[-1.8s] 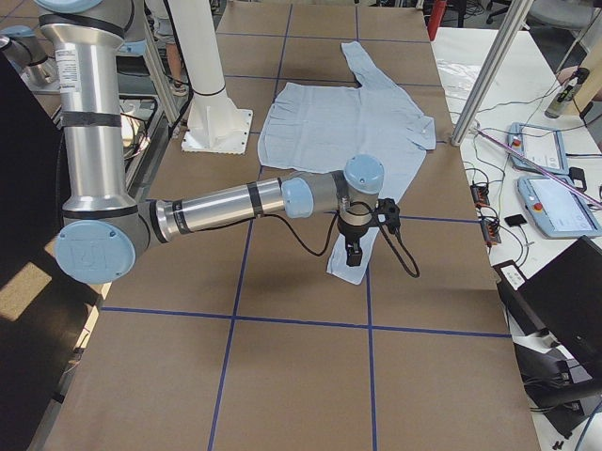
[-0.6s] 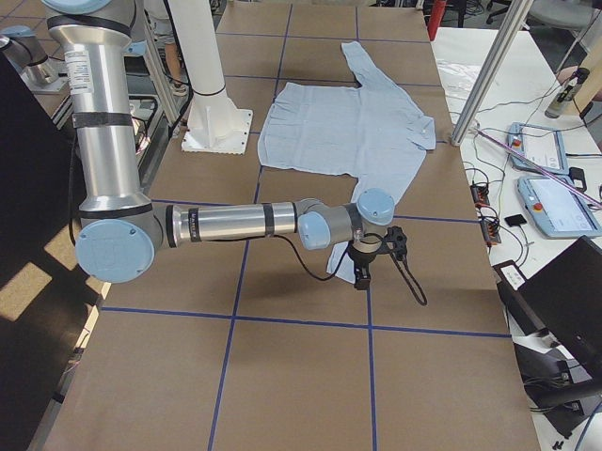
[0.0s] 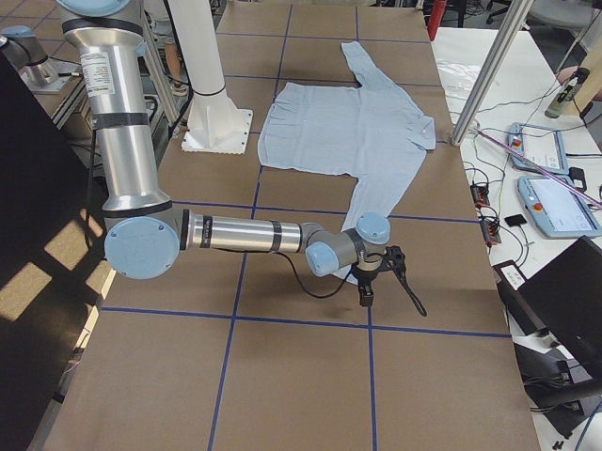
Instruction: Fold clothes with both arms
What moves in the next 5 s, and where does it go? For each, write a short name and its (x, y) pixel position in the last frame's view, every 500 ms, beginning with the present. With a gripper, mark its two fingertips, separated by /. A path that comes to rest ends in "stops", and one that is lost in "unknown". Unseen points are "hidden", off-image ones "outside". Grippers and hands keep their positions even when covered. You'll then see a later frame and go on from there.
light blue shirt: (352, 139) (352, 139) (352, 139) (352, 139) (352, 138) (352, 137) (351, 135) (349, 130) stops
robot's right gripper: (358, 276)/(363, 302) (358, 274)/(360, 298) (357, 271)/(359, 294) (356, 274)/(358, 288) (354, 273)/(354, 274) (362, 224)/(362, 224) (372, 156)/(372, 157) (377, 107)/(377, 108) (372, 87)/(372, 87) (369, 85)/(368, 86) (371, 76)/(365, 91)

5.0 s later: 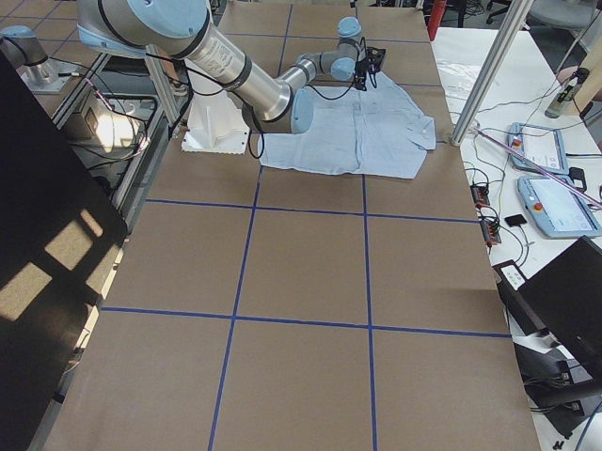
robot's left gripper: (355, 3)/(353, 8) (365, 20)/(365, 26) (356, 28)/(357, 34) (350, 33)/(351, 39) (346, 38)/(347, 44) (344, 42)/(344, 46) (342, 44)/(343, 46) (345, 44)/(345, 44) (359, 49)/(359, 49) (368, 94)/(368, 94) (362, 125)/(362, 125)
robot's right gripper: (371, 76)/(365, 91) (380, 90)/(371, 108) (383, 119)/(374, 138) (379, 125)/(370, 145) (377, 128)/(368, 148) (376, 129)/(367, 149) (376, 130)/(367, 150) (375, 131)/(366, 151) (375, 138)/(366, 158) (375, 148)/(367, 169) (375, 152)/(367, 172)

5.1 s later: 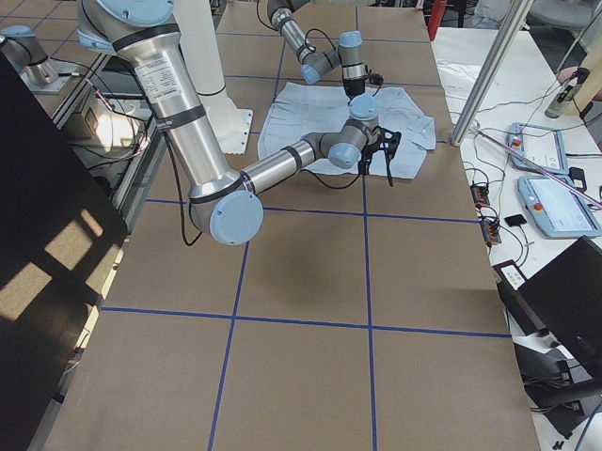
robot's left gripper: (359, 128)/(359, 128) (353, 128)/(357, 129) (338, 105)/(343, 107) (336, 95)/(339, 97) (336, 94)/(339, 96) (336, 94)/(339, 96) (336, 94)/(339, 96) (334, 90)/(337, 92) (313, 79)/(317, 84) (297, 77)/(300, 85) (290, 81)/(293, 87)
robot's right gripper: (374, 152)/(367, 173) (366, 152)/(358, 173) (321, 146)/(311, 165) (281, 146)/(269, 161) (274, 154)/(261, 168) (272, 159)/(262, 170) (270, 164)/(265, 169) (270, 161)/(270, 161) stops

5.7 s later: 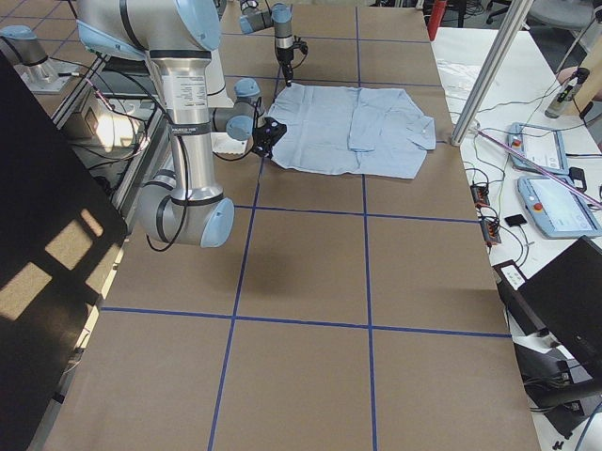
light blue shirt: (346, 130) (344, 128) (343, 126) (354, 128) (371, 130) (379, 129) stops
robot's left gripper: (289, 86)/(290, 88) (286, 83)/(286, 83) (278, 72)/(278, 72) (297, 57)/(297, 57) (349, 52)/(349, 52) (380, 56)/(380, 56) (395, 69)/(395, 69) (401, 78)/(401, 78) (399, 83)/(399, 83) stops
robot's right gripper: (271, 158)/(271, 158) (271, 155)/(271, 156) (270, 150)/(270, 150) (286, 145)/(286, 145) (331, 133)/(330, 134) (371, 139)/(370, 139) (394, 150)/(394, 150) (399, 160)/(399, 160) (401, 165)/(401, 165) (403, 163)/(403, 164) (408, 158)/(400, 167)

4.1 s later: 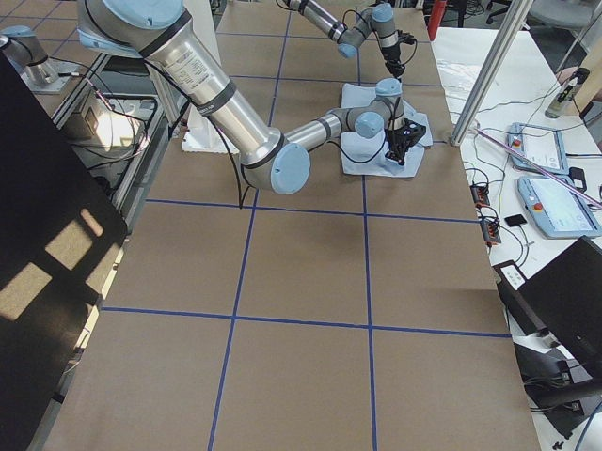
light blue shirt: (383, 131) (383, 131) (383, 131) (383, 131) (383, 131) (383, 130) (383, 130) (377, 131) (346, 140) (315, 149) (294, 155)
robot's left gripper: (399, 83)/(399, 83) (396, 83)/(396, 83) (396, 78)/(397, 79) (395, 74)/(398, 75) (394, 73)/(396, 74) (391, 71)/(393, 72) (391, 70)/(393, 71) (391, 70)/(393, 71) (383, 68)/(385, 69) (373, 69)/(375, 69) (353, 81)/(357, 81)
robot's right gripper: (401, 165)/(401, 165) (404, 163)/(403, 164) (409, 155)/(399, 166) (386, 152)/(374, 166) (357, 162)/(345, 175) (352, 165)/(342, 176) (353, 167)/(346, 174) (345, 163)/(345, 163) (291, 153)/(291, 153) (232, 143)/(232, 143) (238, 136)/(228, 142)

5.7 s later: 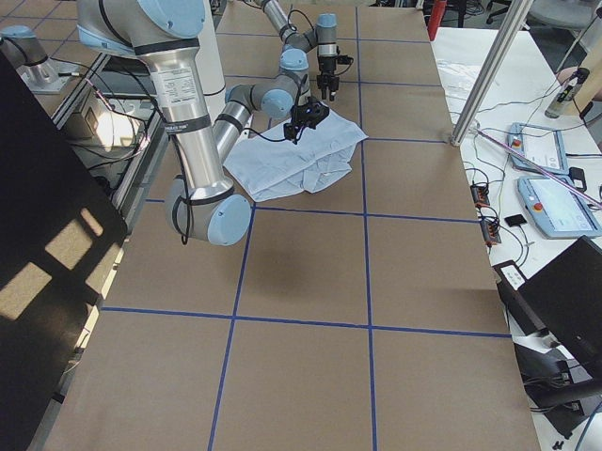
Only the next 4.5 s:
light blue shirt: (294, 155) (294, 155) (299, 154) (304, 152) (317, 146) (330, 140) (336, 137) stops
robot's left gripper: (325, 100)/(332, 102) (317, 106)/(324, 107) (320, 107)/(324, 108) (337, 108)/(337, 108) (385, 106)/(385, 106) (395, 97)/(399, 99) (376, 75)/(379, 77) (363, 65)/(366, 67) stops
robot's right gripper: (312, 130)/(295, 144) (323, 127)/(306, 141) (323, 127)/(307, 141) (323, 127)/(307, 141) (325, 125)/(308, 139) (328, 125)/(312, 139) (307, 124)/(299, 140) (291, 129)/(296, 143) (287, 130)/(296, 139) (285, 133)/(295, 140)

